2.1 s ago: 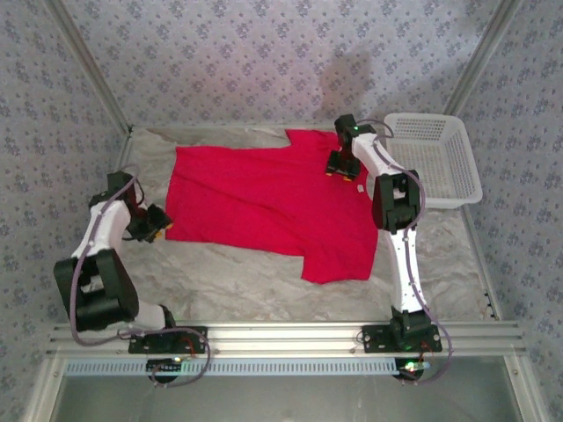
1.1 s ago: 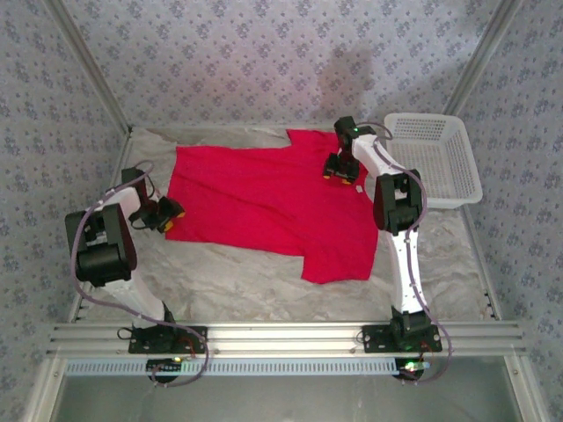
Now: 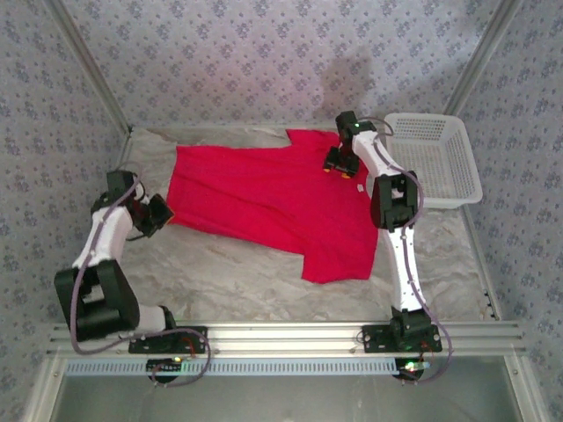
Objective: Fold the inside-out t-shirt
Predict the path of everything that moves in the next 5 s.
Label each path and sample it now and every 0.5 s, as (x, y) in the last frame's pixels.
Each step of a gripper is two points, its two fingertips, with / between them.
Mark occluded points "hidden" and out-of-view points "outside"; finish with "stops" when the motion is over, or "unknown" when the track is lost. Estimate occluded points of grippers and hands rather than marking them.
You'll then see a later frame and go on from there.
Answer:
red t-shirt: (283, 200) (291, 207) (294, 208) (293, 207) (288, 202) (279, 191) (274, 185) stops
robot's left gripper: (171, 217)/(171, 217) (181, 254)/(181, 254) (181, 252)/(186, 245) (218, 192)/(222, 189) (191, 162)/(194, 159) (177, 163)/(182, 159) (199, 229)/(203, 224) (182, 230)/(186, 225) (184, 228)/(187, 224) stops
robot's right gripper: (329, 170)/(343, 175) (336, 169)/(351, 174) (329, 166)/(344, 173) (330, 198)/(348, 203) (319, 181)/(336, 187) (332, 194)/(352, 201) (351, 232)/(370, 243) (358, 235)/(358, 236) (326, 180)/(341, 184) (344, 198)/(357, 203) (343, 201)/(349, 204)

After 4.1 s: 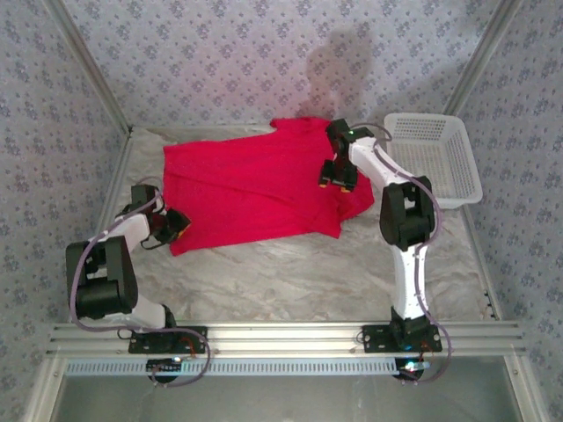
red t-shirt: (270, 182) (270, 182) (270, 182) (270, 182) (270, 182) (271, 185) (277, 193) (278, 195) (277, 193) (274, 189) (273, 187)
robot's left gripper: (184, 229)/(188, 224) (186, 225)/(190, 221) (187, 226)/(191, 222) (187, 225)/(191, 221) (188, 226)/(191, 222) (181, 229)/(184, 225) (175, 227)/(178, 224) (183, 210)/(187, 206) (199, 201)/(202, 198) (187, 190)/(190, 187) (158, 231)/(163, 224)
robot's right gripper: (326, 185)/(342, 189) (344, 200)/(353, 203) (342, 201)/(349, 204) (341, 204)/(348, 207) (347, 207)/(348, 207) (366, 236)/(367, 236) (376, 265)/(378, 266) (368, 232)/(383, 240) (329, 180)/(340, 185) (339, 168)/(348, 174) (331, 189)/(343, 194)

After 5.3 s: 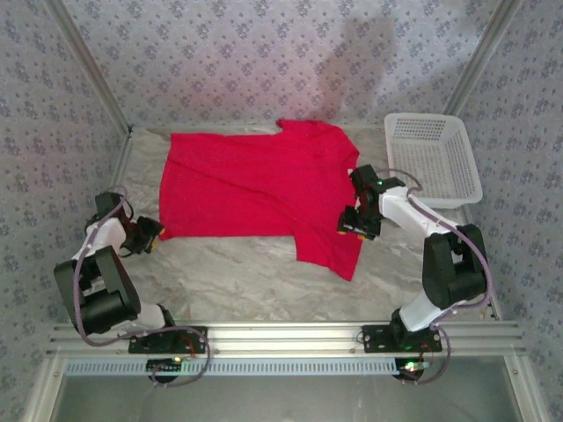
red t-shirt: (273, 187) (273, 187) (273, 187) (273, 187) (272, 186) (272, 186) (272, 186) (272, 186) (272, 186) (268, 177) (258, 156)
robot's left gripper: (157, 242)/(162, 232) (160, 235)/(164, 225) (161, 227)/(161, 227) (157, 220)/(157, 220) (150, 212)/(154, 205) (162, 218)/(169, 210) (163, 223)/(170, 217) (164, 217)/(164, 217) (165, 216)/(165, 216) (149, 183)/(149, 183) (123, 138)/(123, 138)
robot's right gripper: (343, 231)/(358, 236) (343, 240)/(360, 245) (344, 256)/(363, 262) (344, 275)/(351, 278) (354, 249)/(355, 249) (358, 252)/(359, 252) (356, 250)/(357, 250) (356, 249)/(356, 249) (355, 249)/(356, 250) (358, 222)/(358, 222) (391, 135)/(392, 135)

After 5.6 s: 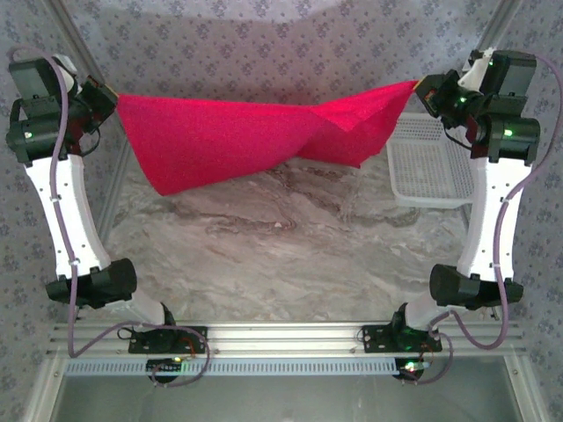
red t-shirt: (255, 139) (258, 145) (261, 142) (261, 189) (268, 222) (269, 219) (266, 214) (266, 214) (267, 217) (271, 224) (271, 224)
robot's left gripper: (109, 96)/(109, 96) (108, 85)/(108, 85) (26, 68)/(26, 68) (50, 68)/(50, 68) (144, 146)/(144, 146) (161, 164)/(161, 164) (151, 141)/(162, 129) (177, 185)/(189, 172) (170, 218)/(181, 203) (167, 228)/(183, 210) (148, 220)/(166, 198)
robot's right gripper: (418, 87)/(418, 88) (423, 81)/(423, 82) (486, 67)/(486, 68) (477, 46)/(478, 46) (373, 110)/(374, 111) (352, 130)/(352, 131) (339, 113)/(344, 119) (311, 157)/(320, 164) (328, 192)/(336, 199) (329, 187)/(340, 194) (312, 166)/(322, 173)

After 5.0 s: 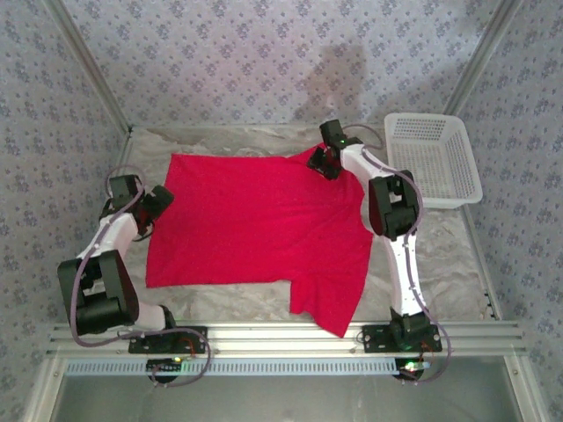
red t-shirt: (271, 224) (271, 224) (271, 224) (272, 221) (273, 216) (275, 211) (273, 205) (269, 200) stops
robot's left gripper: (148, 220)/(166, 198) (161, 218)/(174, 200) (160, 212)/(173, 196) (163, 212)/(176, 197) (184, 201)/(198, 188) (195, 186)/(207, 174) (182, 167)/(194, 156) (145, 223)/(157, 208) (147, 250)/(153, 240) (152, 257)/(156, 250) (155, 247)/(155, 247)
robot's right gripper: (312, 166)/(321, 173) (312, 162)/(318, 165) (315, 160)/(316, 160) (301, 109)/(313, 119) (307, 149)/(321, 159) (318, 150)/(331, 159) (328, 133)/(339, 143) (330, 178)/(350, 184) (342, 225)/(362, 230) (345, 223)/(365, 229) (343, 258)/(357, 262)

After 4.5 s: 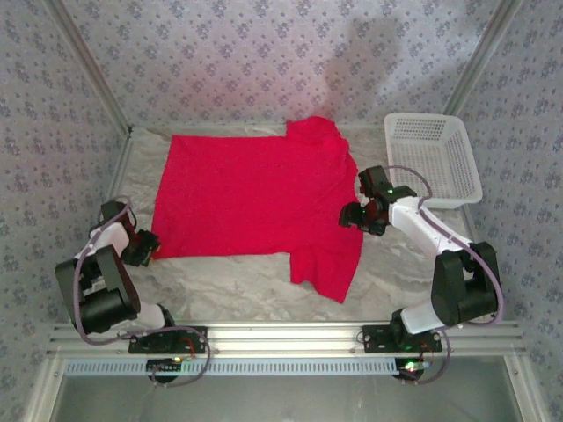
red t-shirt: (269, 200) (269, 199) (270, 199) (270, 199) (268, 202) (265, 206) (265, 197) (265, 190) (265, 188) (265, 187) (267, 202)
robot's left gripper: (151, 257)/(156, 250) (155, 248)/(155, 248) (153, 238)/(153, 238) (153, 237)/(153, 237) (149, 237)/(149, 237) (151, 240)/(151, 240) (151, 217)/(151, 217) (153, 201)/(153, 201) (151, 198)/(159, 189) (176, 218)/(185, 208) (170, 241)/(176, 230)
robot's right gripper: (345, 223)/(365, 229) (343, 257)/(358, 261) (336, 287)/(349, 288) (345, 296)/(348, 296) (351, 282)/(352, 282) (354, 262)/(355, 262) (343, 198)/(344, 198) (337, 169)/(338, 169) (326, 150)/(337, 154) (319, 197)/(330, 201) (335, 230)/(341, 233)

